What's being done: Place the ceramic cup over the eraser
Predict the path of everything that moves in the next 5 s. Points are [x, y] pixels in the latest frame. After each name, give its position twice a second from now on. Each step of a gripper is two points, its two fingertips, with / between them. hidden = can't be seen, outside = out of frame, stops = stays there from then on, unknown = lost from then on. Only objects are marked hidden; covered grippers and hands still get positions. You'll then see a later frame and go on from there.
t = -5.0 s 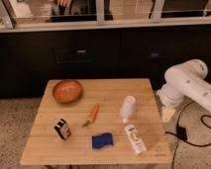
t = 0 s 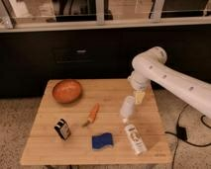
robot's right gripper: [136, 104]/[129, 83] [135, 104]/[127, 83] [133, 104]/[125, 83] [131, 105]/[124, 84] [130, 105]/[123, 85] [129, 106]/[121, 86] [128, 107]/[120, 88] [127, 108]/[119, 88] [126, 108]/[118, 89] stops

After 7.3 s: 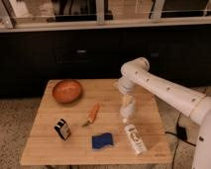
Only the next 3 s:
robot's right gripper: [124, 107]/[115, 89] [124, 107]/[115, 89] [133, 107]/[125, 89] [133, 111]/[125, 93] [133, 112]/[125, 95] [132, 114]/[124, 96] [129, 112]/[124, 101]

